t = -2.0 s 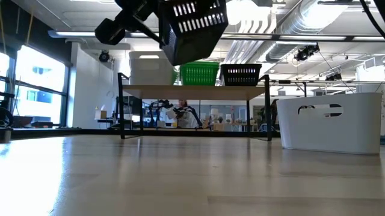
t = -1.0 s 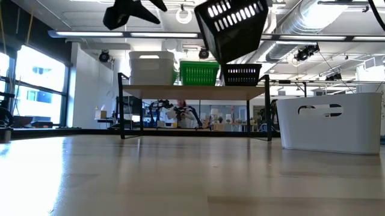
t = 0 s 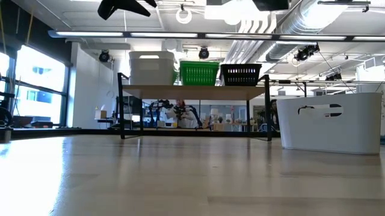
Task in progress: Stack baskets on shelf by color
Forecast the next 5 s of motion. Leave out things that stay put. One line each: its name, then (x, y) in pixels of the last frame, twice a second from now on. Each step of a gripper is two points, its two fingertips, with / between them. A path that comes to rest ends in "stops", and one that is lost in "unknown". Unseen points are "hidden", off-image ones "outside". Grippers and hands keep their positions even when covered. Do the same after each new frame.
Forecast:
black slotted basket: (270, 1) (259, 12) (244, 47) (241, 53) (240, 63) (240, 66) (241, 69) (241, 73) stops
robot's left gripper: (151, 15)/(156, 8) (150, 20)/(156, 14) (150, 22)/(155, 16) (150, 22)/(155, 16) (150, 22)/(155, 17) (150, 22)/(155, 16) (150, 22)/(155, 16) (149, 23)/(155, 18) (150, 26)/(155, 21) (154, 23)/(157, 18) (155, 20)/(156, 14)
robot's right gripper: outside (255, 11)/(255, 11) (244, 44)/(244, 44) (241, 50)/(241, 50) (241, 60)/(241, 60) (242, 64)/(242, 64) (243, 63)/(242, 63) (250, 58)/(249, 58) (261, 44)/(263, 47) (277, 31)/(283, 37) (321, 29)/(332, 31)

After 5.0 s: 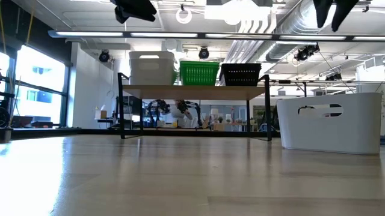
white plastic bin: (330, 123) (330, 123) (330, 123) (330, 123) (330, 123) (309, 114) (246, 67) (200, 53) (184, 51) (177, 53) (171, 56)
robot's left gripper: (155, 20)/(156, 14) (155, 19)/(156, 13) (155, 19)/(156, 13) (155, 19)/(156, 13) (155, 19)/(156, 13) (155, 19)/(156, 13) (142, 25)/(141, 19) (135, 2)/outside outside (161, 18)/(160, 6) (160, 47)/(159, 38)
robot's right gripper: (321, 29)/(332, 31) (345, 28)/(361, 28) (361, 58)/(380, 56) (368, 91)/outside (375, 110)/outside (362, 115)/(365, 115) (280, 67)/(280, 67) (233, 63)/(233, 63) (210, 60)/(210, 60) (206, 70)/(206, 70) (201, 69)/(201, 69)

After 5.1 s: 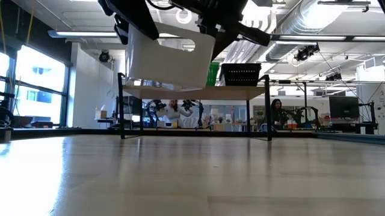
white plastic bin: (170, 56) (161, 47) (153, 37) (148, 37) (144, 29) (150, 10) (152, 5) (152, 10) (152, 15) (152, 27) (151, 40)
robot's left gripper: (158, 49)/(157, 41) (150, 50)/(148, 42) (148, 52)/(145, 46) (140, 51)/(140, 50) (127, 36)/(127, 36) (126, 4)/(126, 4) outside (139, 12)/(139, 12) (141, 30)/(141, 30) (142, 31)/(142, 31) (141, 45)/(141, 45)
robot's right gripper: (201, 68)/(201, 68) (190, 41)/(190, 41) (185, 36)/(185, 36) (180, 30)/(187, 35) (185, 2)/(197, 13) outside (213, 1)/(223, 8) (218, 8)/(228, 13) (226, 31)/(235, 34) (231, 47)/(239, 48) (233, 51)/(240, 52)

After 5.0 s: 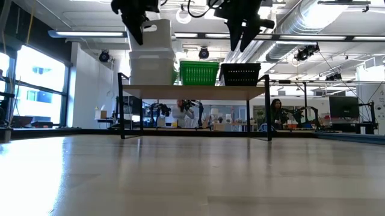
white plastic bin: (151, 40) (151, 43) (150, 43) (150, 43) (152, 52) (151, 61) stops
robot's left gripper: (141, 45)/(141, 45) (141, 47)/(141, 47) (140, 47)/(140, 47) (140, 48)/(139, 48) (143, 49)/(141, 47) (141, 48)/(139, 45) (138, 39)/(137, 37) (151, 12)/(150, 6) (159, 12)/(156, 4) (160, 24)/(158, 18) (146, 21)/(145, 15)
robot's right gripper: (233, 51)/(240, 52) (233, 53)/(240, 53) (235, 54)/(241, 54) (235, 54)/(241, 54) (235, 54)/(241, 54) (235, 54)/(241, 54) (229, 53)/(235, 54) (212, 44)/(218, 47) (200, 33)/(205, 36) (200, 38)/(204, 42) (194, 48)/(199, 53)

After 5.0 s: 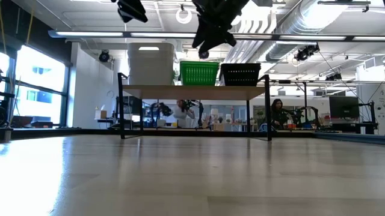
robot's left gripper: (146, 21)/(145, 15) (146, 20)/(144, 13) (146, 20)/(144, 13) (140, 15)/(138, 7) (122, 4)/outside (99, 14)/(93, 5) (94, 23)/(88, 14) (97, 56)/(92, 46) (99, 62)/(94, 53) stops
robot's right gripper: (194, 48)/(199, 53) (195, 59)/(200, 63) (189, 59)/(195, 63) (190, 34)/(196, 40) (188, 16)/(194, 23) outside outside outside outside (298, 5)/(297, 13) (301, 35)/(298, 43)

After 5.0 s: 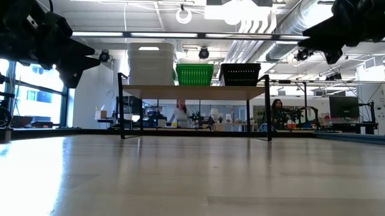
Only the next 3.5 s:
robot's right gripper: (301, 35)/(298, 43) (307, 45)/(302, 54) (307, 65)/(303, 73) stops

